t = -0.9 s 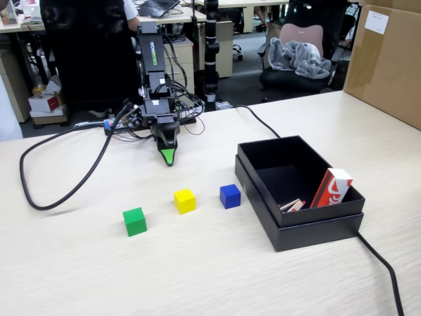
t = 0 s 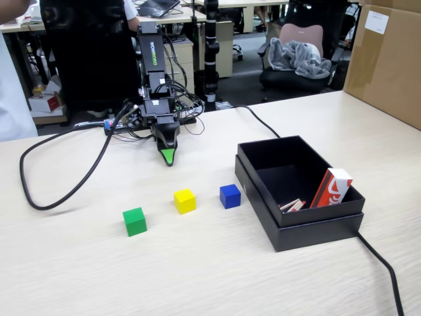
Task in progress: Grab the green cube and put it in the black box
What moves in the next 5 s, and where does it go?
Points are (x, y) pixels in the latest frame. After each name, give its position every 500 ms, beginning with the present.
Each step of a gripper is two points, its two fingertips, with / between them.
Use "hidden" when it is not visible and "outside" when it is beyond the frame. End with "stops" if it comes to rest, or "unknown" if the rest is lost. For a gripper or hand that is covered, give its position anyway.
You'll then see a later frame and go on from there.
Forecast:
green cube: (135, 222) (135, 222) (135, 222) (135, 222) (135, 222) (135, 222) (135, 221) (157, 197) (237, 133) (265, 163) (270, 174)
black robot gripper: (170, 165)/(169, 147) (166, 156)/(165, 148) (162, 147)/(161, 149) (144, 172)/(142, 182) (133, 201)/(131, 216) (132, 215)/(131, 230) (134, 220)/(133, 233) (156, 200)/(157, 208) (232, 143)/(242, 141) (261, 170)/(273, 168) (263, 170)/(284, 168)

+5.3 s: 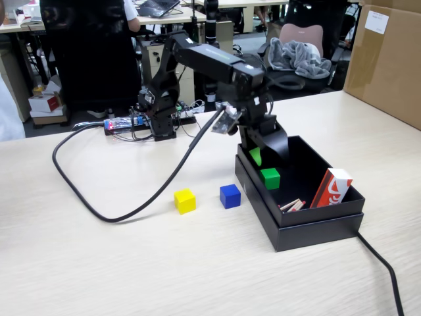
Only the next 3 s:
black robot gripper: (260, 167)/(288, 164) (218, 132)/(241, 115) (176, 138)/(184, 124) (173, 159)/(177, 153) (174, 165)/(178, 147) stops

